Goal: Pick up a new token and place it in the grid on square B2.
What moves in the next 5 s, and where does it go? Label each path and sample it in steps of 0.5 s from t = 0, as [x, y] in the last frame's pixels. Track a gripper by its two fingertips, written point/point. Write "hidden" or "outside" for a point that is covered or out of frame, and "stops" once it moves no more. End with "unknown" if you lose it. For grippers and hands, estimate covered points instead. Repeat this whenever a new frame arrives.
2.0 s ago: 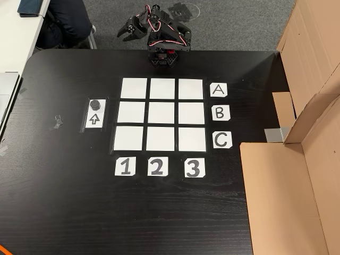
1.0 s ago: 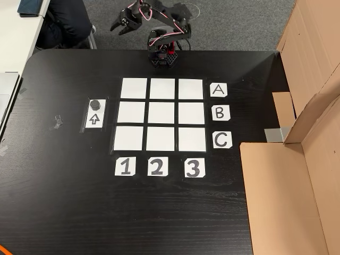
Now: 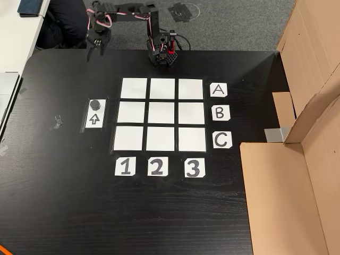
dark octagonal token: [95, 105] [95, 105] [95, 105] [95, 105] [95, 105] [95, 105] [95, 105] [94, 103] [91, 93] [88, 84] [105, 80]
gripper: [101, 56]/[89, 61] [96, 76]/[85, 84] [100, 92]/[90, 102] [101, 99]/[92, 109] [100, 102]/[91, 112] [98, 103]/[88, 112] [98, 103]/[89, 110] [96, 104]/[91, 108] [94, 100]/[88, 104] [85, 84]/[79, 86] [108, 80]/[103, 83]

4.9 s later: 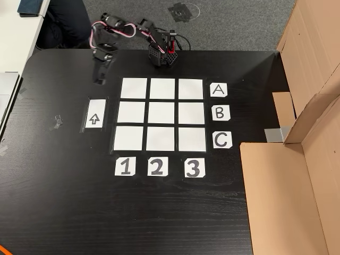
dark octagonal token: [99, 80] [129, 80] [151, 86] [156, 95] [156, 100] [159, 105] [161, 108] stops
gripper: [100, 81]/[94, 82] [136, 77]/[135, 80] [150, 86]/[149, 91] [155, 94]/[155, 99] [155, 99]/[156, 105] [157, 103]/[158, 110] [161, 106]/[162, 113] [159, 107]/[159, 113] [159, 107]/[159, 113] [159, 107]/[160, 119] [162, 102]/[164, 116]

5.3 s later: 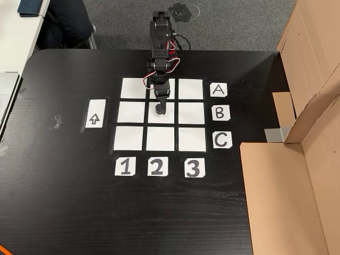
gripper: [162, 100]/[164, 114] [161, 89]/[163, 101] [141, 68]/[136, 72] [118, 40]/[106, 33] [122, 26]/[114, 18] [123, 19]/[119, 13] [121, 31]/[120, 29] [121, 38]/[121, 38] [123, 45]/[123, 45] stops

